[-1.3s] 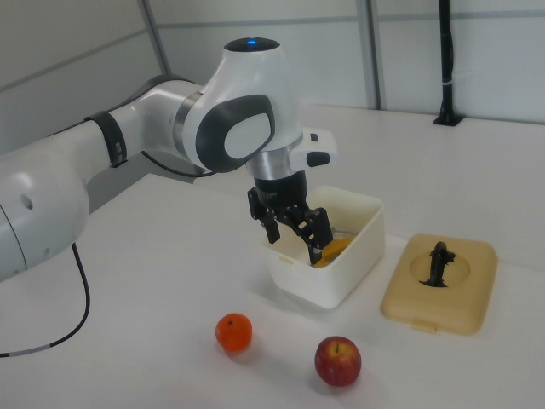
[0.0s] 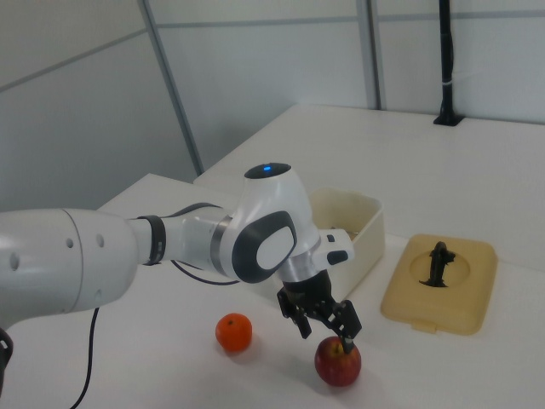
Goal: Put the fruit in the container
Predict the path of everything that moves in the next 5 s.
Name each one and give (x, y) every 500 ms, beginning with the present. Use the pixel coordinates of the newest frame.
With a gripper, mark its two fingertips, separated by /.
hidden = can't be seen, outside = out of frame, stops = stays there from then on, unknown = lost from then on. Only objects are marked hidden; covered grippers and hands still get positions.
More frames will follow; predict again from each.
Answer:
red apple: (338, 361) (337, 362) (331, 331) (321, 277) (317, 246) (321, 259) (324, 267) stops
orange: (233, 332) (233, 332) (233, 332) (233, 332) (233, 332) (233, 332) (233, 332) (233, 332) (233, 332) (242, 319) (268, 284)
gripper: (348, 348)/(309, 336) (354, 360)/(317, 350) (357, 361)/(322, 352) (339, 273)/(306, 257) (323, 237)/(297, 218) (327, 243)/(302, 222) (286, 266)/(258, 249) (255, 305)/(227, 291) (250, 330)/(221, 318) (245, 337)/(222, 329) (268, 274)/(245, 261)

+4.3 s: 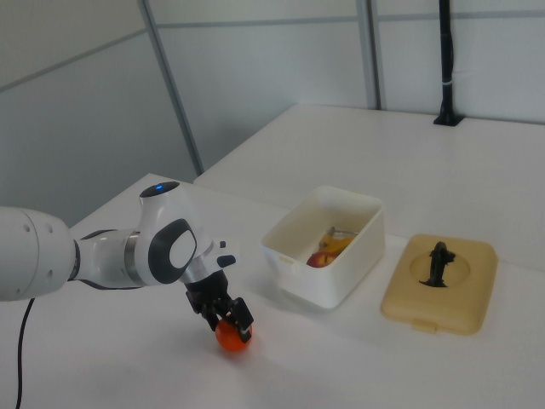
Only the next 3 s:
orange: (233, 332) (259, 297) (284, 261) (303, 235) (298, 245) (294, 255) (290, 263)
gripper: (246, 338)/(218, 328) (256, 305)/(233, 295) (290, 247)/(267, 231) (314, 244)/(294, 227) (317, 239)/(293, 217) (302, 256)/(277, 236) (267, 261)/(235, 247)

